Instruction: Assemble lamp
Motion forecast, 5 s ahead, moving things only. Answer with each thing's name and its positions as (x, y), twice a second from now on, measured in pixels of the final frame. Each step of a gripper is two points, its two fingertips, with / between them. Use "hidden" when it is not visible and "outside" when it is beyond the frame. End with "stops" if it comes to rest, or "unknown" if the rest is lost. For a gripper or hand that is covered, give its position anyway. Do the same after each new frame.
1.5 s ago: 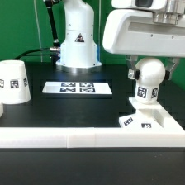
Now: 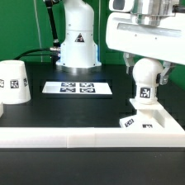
white lamp bulb: (148, 82) (148, 82) (148, 82) (148, 82) (148, 83) (148, 83) (147, 83) (146, 83) (146, 83) (145, 83) (145, 84)
gripper: (134, 75)/(158, 82) (143, 75)/(154, 83) (144, 74)/(158, 84) (139, 76)/(168, 82) (134, 78)/(169, 81) (133, 81)/(168, 79) (134, 82)/(162, 78) (147, 83)/(155, 77) (152, 86)/(147, 79) (151, 87)/(140, 80) (148, 86)/(141, 80)

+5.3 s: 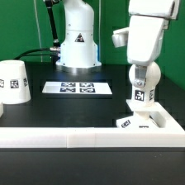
white lamp bulb: (144, 84) (145, 84) (145, 84) (145, 84) (146, 83) (147, 83) (148, 82) (146, 83) stops
gripper: (140, 86)/(143, 81) (133, 84)/(151, 82) (130, 83)/(155, 83) (130, 81)/(160, 84) (131, 80)/(160, 85) (136, 78)/(158, 85) (144, 78)/(156, 86) (148, 77)/(155, 86) (149, 72)/(163, 82) (155, 68)/(175, 78) (154, 68)/(176, 77)

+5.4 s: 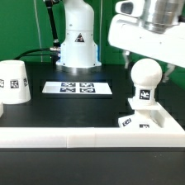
white lamp bulb: (145, 82) (143, 83) (140, 83) stops
white lamp base: (142, 119) (139, 119) (136, 120) stops
gripper: (133, 70)/(161, 80) (106, 66)/(135, 74) (99, 67)/(130, 73) (62, 70)/(92, 72) (45, 69)/(76, 71) (16, 63)/(45, 65) (11, 63)/(40, 65) (11, 60)/(39, 61) (11, 64)/(38, 65) (13, 67)/(35, 68) (24, 70)/(26, 70)

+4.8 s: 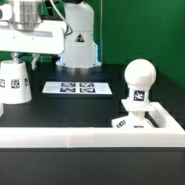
white lamp shade: (13, 82) (18, 77) (40, 64) (60, 53) (66, 52) (90, 39) (104, 30) (118, 31) (141, 31) (145, 46) (145, 65)
gripper: (19, 69)/(30, 70) (26, 70)/(27, 70) (49, 56)/(51, 56) (71, 41)/(73, 41) (70, 43)/(72, 43) (103, 26)/(105, 26) (120, 16)/(122, 16) (139, 3)/(142, 3) (164, 12)/(167, 12) (170, 35)/(172, 35) (164, 49)/(166, 49)

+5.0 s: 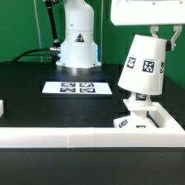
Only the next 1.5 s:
white lamp shade: (145, 65) (141, 71) (144, 86) (144, 86)
gripper: (164, 49)/(166, 49) (160, 56)/(163, 56) (153, 56)/(168, 56) (140, 45)/(176, 47)

